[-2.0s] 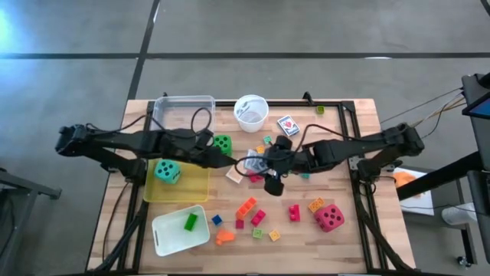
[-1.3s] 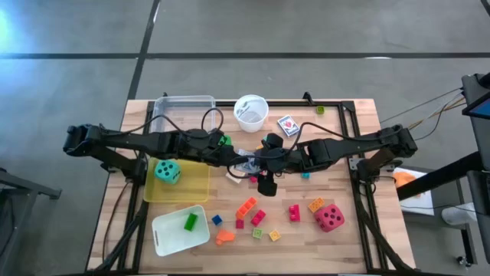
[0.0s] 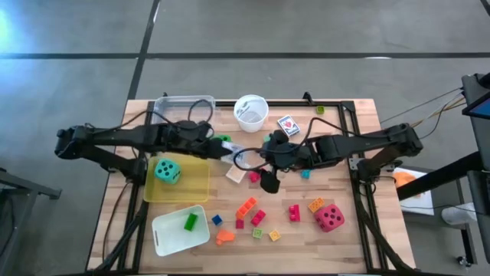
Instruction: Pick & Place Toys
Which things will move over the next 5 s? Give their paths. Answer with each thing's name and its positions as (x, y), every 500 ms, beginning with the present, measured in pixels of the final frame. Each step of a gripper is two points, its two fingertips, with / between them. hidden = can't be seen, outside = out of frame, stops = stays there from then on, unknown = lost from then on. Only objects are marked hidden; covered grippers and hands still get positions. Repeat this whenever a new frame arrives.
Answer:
blue and white card deck: (232, 154) (201, 127) hidden hidden hidden hidden (181, 126) (181, 128) stops
robot's left gripper: (228, 151)/(229, 151) (198, 121)/(200, 121) (189, 113)/(191, 113) (194, 121)/(196, 121) (188, 123)/(191, 123) (188, 127)/(190, 127) (186, 130)/(189, 130) (184, 131)/(192, 131) (182, 131)/(194, 131) (178, 131)/(191, 132) (176, 130)/(189, 131)
robot's right gripper: (252, 170)/(257, 154) (258, 167)/(264, 151) (259, 168)/(264, 152) (259, 169)/(265, 153) stops

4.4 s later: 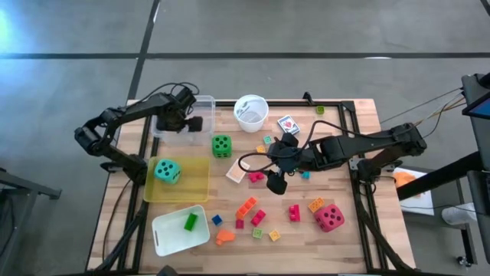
robot's left gripper: (179, 131)/(191, 131) (177, 131)/(190, 132) (177, 123)/(190, 125) (175, 124)/(188, 126) (175, 120)/(187, 125) (186, 145)/(196, 152) (198, 161)/(205, 170) stops
robot's right gripper: (261, 172)/(266, 156) (261, 171)/(266, 156) (261, 171)/(266, 156) (261, 171)/(266, 156) (262, 170)/(268, 155) (291, 183)/(300, 171) (299, 176)/(309, 166) (305, 179)/(308, 165) (304, 182)/(305, 169) (305, 183)/(306, 170) (303, 179)/(304, 174)

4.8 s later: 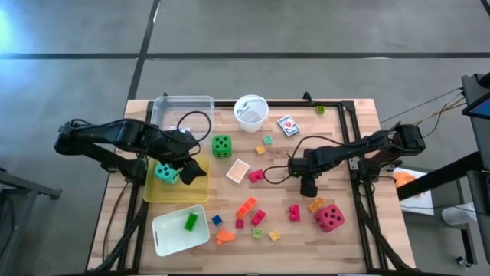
teal toy brick: hidden hidden hidden (253, 170) (243, 173) hidden hidden (236, 184) hidden hidden hidden
robot's left gripper: (198, 164)/(205, 173) (198, 165)/(206, 172) (227, 162)/(233, 164) (237, 166)/(245, 166) (237, 171)/(245, 171) (240, 176)/(242, 176) (240, 177)/(241, 178) (226, 191)/(227, 192) (177, 210)/(178, 212) (174, 229)/(176, 231) (175, 229)/(177, 231)
robot's right gripper: (304, 180)/(305, 174) (296, 178)/(298, 172) (273, 164)/(274, 159) (249, 177)/(250, 171) (241, 177)/(242, 170) (240, 177)/(241, 170) (239, 180)/(241, 168) (248, 185)/(249, 165) (253, 174)/(256, 154) stops

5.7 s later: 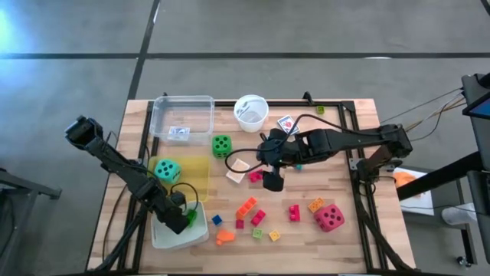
robot's left gripper: (173, 226)/(175, 228) (172, 225)/(177, 229) (170, 226)/(177, 232) (172, 228)/(178, 234) (172, 231)/(178, 236) (176, 232)/(182, 236) (192, 204)/(200, 205) (200, 192)/(207, 194) stops
robot's right gripper: (258, 172)/(261, 153) (257, 168)/(261, 149) (257, 168)/(261, 149) (257, 168)/(261, 149) (257, 167)/(261, 148) (261, 159)/(267, 141) (289, 168)/(297, 154) (295, 174)/(299, 160) (298, 175)/(301, 161) (295, 171)/(296, 166) (291, 171)/(292, 166)

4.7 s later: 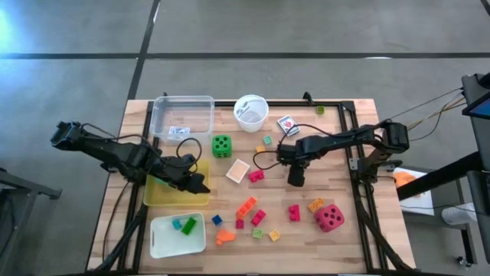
teal toy brick: hidden hidden (279, 161) (275, 161) (263, 157) (260, 155) (258, 155) (255, 157) (252, 159) hidden hidden
robot's left gripper: (202, 190)/(209, 192) (202, 190)/(209, 192) (202, 190)/(209, 192) (202, 190)/(209, 192) (202, 190)/(209, 192) (202, 190)/(209, 192) (202, 190)/(209, 192) (205, 183)/(211, 184) (225, 161)/(230, 159) (242, 158)/(247, 155) (249, 162)/(255, 161)
robot's right gripper: (294, 171)/(295, 166) (288, 172)/(289, 167) (279, 168)/(280, 163) (277, 168)/(279, 163) (263, 162)/(264, 156) (261, 160)/(262, 154) (258, 161)/(259, 155) (258, 161)/(258, 155) (252, 166)/(253, 160) (249, 162)/(250, 156) (249, 163)/(250, 157)

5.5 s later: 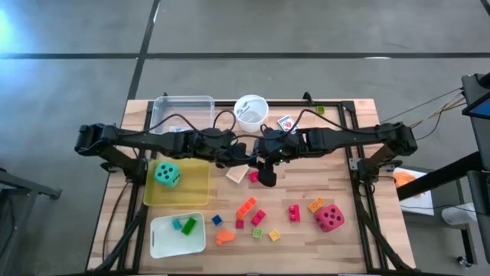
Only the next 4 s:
robot's left gripper: (252, 163)/(254, 163) (226, 172)/(228, 173) (179, 226)/(179, 229) (167, 241)/(168, 246) (168, 235)/(169, 238) (169, 234)/(170, 238) (166, 233)/(168, 244) (161, 234)/(165, 251) (162, 239)/(167, 253)
robot's right gripper: (249, 165)/(250, 157) (249, 172)/(252, 154) (254, 174)/(257, 156) (253, 174)/(257, 156) (253, 174)/(257, 156) (253, 174)/(257, 156) (254, 174)/(257, 156) (259, 177)/(259, 159) (258, 184)/(255, 166)

